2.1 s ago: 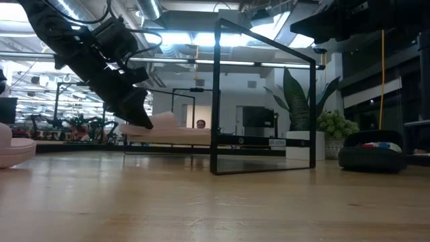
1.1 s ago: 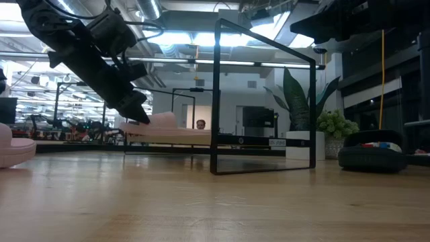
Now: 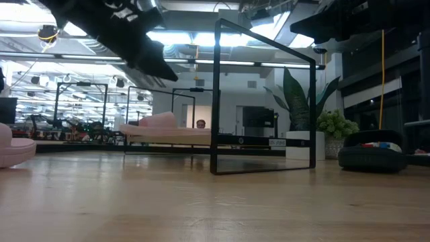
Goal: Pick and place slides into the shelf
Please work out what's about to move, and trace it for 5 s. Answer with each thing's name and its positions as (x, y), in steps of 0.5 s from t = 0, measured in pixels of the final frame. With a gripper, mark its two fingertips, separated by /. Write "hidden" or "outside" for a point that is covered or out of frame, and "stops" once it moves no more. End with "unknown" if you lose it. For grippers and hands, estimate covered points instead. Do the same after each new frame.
robot's left gripper: (171, 77)/(176, 79) (155, 81)/(155, 82) (123, 62)/(116, 59) (63, 74)/(52, 65) outside outside outside outside outside outside outside
robot's right gripper: (290, 33)/(290, 33) (290, 33)/(290, 33) (291, 34)/(290, 35) (291, 39)/(291, 40) (292, 40)/(291, 41) (292, 41)/(291, 41) (292, 41)/(291, 41) (293, 46)/(292, 46) (294, 46)/(293, 47) (294, 46)/(293, 47) (291, 58)/(290, 59)

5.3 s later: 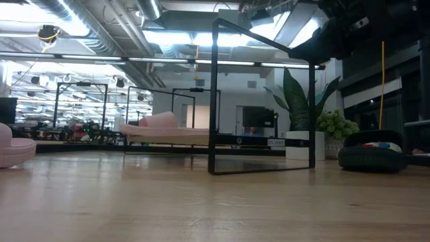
pink slide sandal: (7, 148) (7, 148) (7, 148) (11, 148) (15, 138) (19, 122) (55, 111) (98, 102) (137, 94) (158, 95) (178, 95)
robot's left gripper: outside outside outside outside outside outside (72, 66)/(72, 66) (112, 71)/(112, 72) (136, 85)/(136, 85) (168, 89)/(168, 89) (179, 90)/(179, 90)
robot's right gripper: (288, 59)/(288, 60) (287, 25)/(286, 25) (289, 12)/(288, 13) (289, 12)/(288, 13) (289, 12)/(288, 13) (289, 16)/(288, 17) (289, 14)/(288, 15) (293, 9)/(292, 10) stops

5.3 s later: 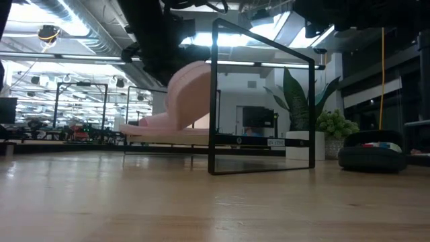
pink slide sandal: (191, 95) (189, 100) (186, 101) (179, 103) (181, 109) (184, 116) (185, 121) stops
robot's left gripper: (178, 92)/(179, 92) (177, 96)/(177, 96) (176, 98)/(176, 99) (174, 98)/(178, 100) (178, 96)/(185, 99) (178, 97)/(185, 99) (173, 103)/(179, 106) (174, 74)/(178, 77) (149, 85)/(149, 86) (154, 96)/(154, 96) (166, 112)/(166, 112)
robot's right gripper: (293, 11)/(292, 12) (294, 11)/(292, 12) (294, 11)/(292, 12) (296, 13)/(295, 14) (298, 11)/(296, 12) (298, 12)/(296, 13) (298, 12)/(296, 13) (298, 12)/(296, 13) (299, 14)/(297, 15) (302, 11)/(300, 12) (310, 4)/(308, 5)

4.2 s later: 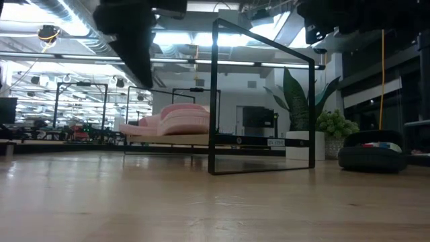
pink slide sandal: (185, 121) (185, 121) (186, 121) (187, 121) (193, 122) (205, 123) (208, 124) (208, 124) (212, 123) stops
robot's left gripper: (150, 87)/(150, 87) (153, 109)/(153, 109) (168, 113)/(168, 113) (162, 116)/(162, 116) (177, 118)/(177, 118) (204, 124)/(204, 124) (204, 120)/(204, 120) (208, 122)/(208, 122) (224, 115)/(224, 115) (212, 98)/(212, 98) (197, 94)/(197, 94)
robot's right gripper: (299, 14)/(297, 15) (308, 6)/(306, 7) stops

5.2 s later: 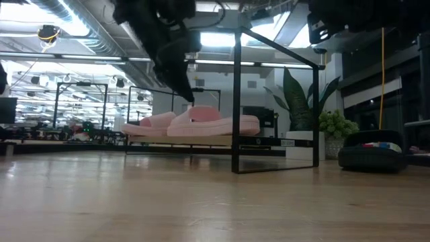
robot's left gripper: (191, 101)/(191, 101) (177, 99)/(177, 99) (172, 105)/(172, 105) (172, 104)/(173, 102) (172, 107)/(174, 101) (175, 120)/(177, 115) (175, 126)/(177, 120) (177, 123)/(178, 117) (179, 121)/(181, 115) (180, 118)/(180, 117) (179, 94)/(179, 94)

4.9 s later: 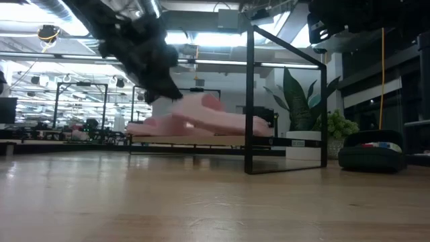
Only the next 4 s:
pink slide sandal: (218, 117) (202, 107) (191, 93) (185, 94) (184, 97) (180, 108) (178, 118) stops
robot's left gripper: (181, 99)/(181, 99) (178, 76)/(178, 76) (177, 66)/(177, 66) (179, 69)/(179, 69) (184, 78)/(184, 78) (181, 90)/(181, 90) (182, 103)/(182, 103) stops

